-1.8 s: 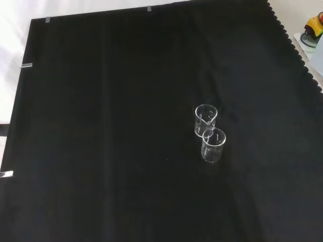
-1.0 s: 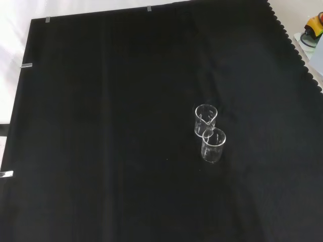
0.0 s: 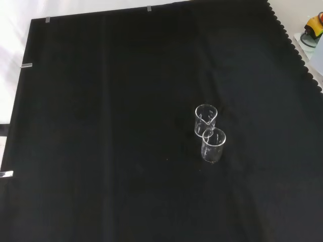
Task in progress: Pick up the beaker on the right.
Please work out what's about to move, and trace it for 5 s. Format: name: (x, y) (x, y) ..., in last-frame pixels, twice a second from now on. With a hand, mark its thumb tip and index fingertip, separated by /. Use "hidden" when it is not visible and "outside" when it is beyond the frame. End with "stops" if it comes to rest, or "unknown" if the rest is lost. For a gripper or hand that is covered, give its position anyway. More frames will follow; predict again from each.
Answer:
black and white robot hand: outside outside (225, 28)/(192, 21) (225, 38)/(191, 31) (227, 53)/(190, 46) (228, 65)/(188, 58) (226, 75)/(185, 69) (224, 85)/(182, 80) (224, 91)/(182, 87) (225, 95)/(183, 92) (226, 99)/(183, 98)

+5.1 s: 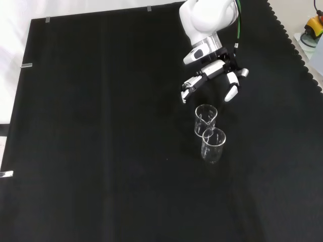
black and white robot hand: (226, 100)/(183, 99) (227, 103)/(184, 103) (228, 106)/(186, 106) (230, 110)/(187, 108) (230, 114)/(186, 108) (230, 115)/(186, 109) (229, 116)/(185, 110) (229, 117)/(185, 111) (228, 118)/(185, 113) (227, 119)/(184, 115) (226, 121)/(184, 117)

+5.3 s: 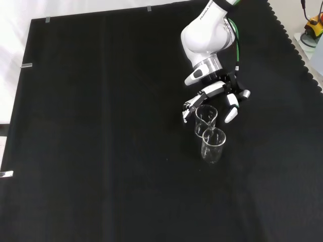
clear glass beaker: (206, 121) (206, 122) (206, 122) (206, 122) (206, 122) (206, 122) (207, 122) (208, 122) (210, 123) (209, 118) (209, 107)
black and white robot hand: (226, 122)/(184, 118) (225, 123)/(184, 122) (224, 124)/(185, 123) (224, 125)/(186, 124) (223, 126)/(187, 125) (222, 126)/(190, 125) (221, 126)/(193, 126) (222, 127)/(195, 127) (226, 130)/(197, 129) (225, 126)/(195, 124) (224, 115)/(194, 113)

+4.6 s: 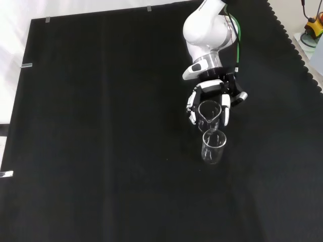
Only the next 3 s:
clear glass beaker: (209, 116) (208, 105) (210, 101) (212, 98) (213, 97) (214, 95) (215, 95)
black and white robot hand: (225, 125)/(195, 123) (224, 113)/(194, 110) (226, 109)/(196, 107) (228, 106)/(197, 104) (229, 105)/(198, 103) (231, 104)/(199, 101) (231, 104)/(200, 101)

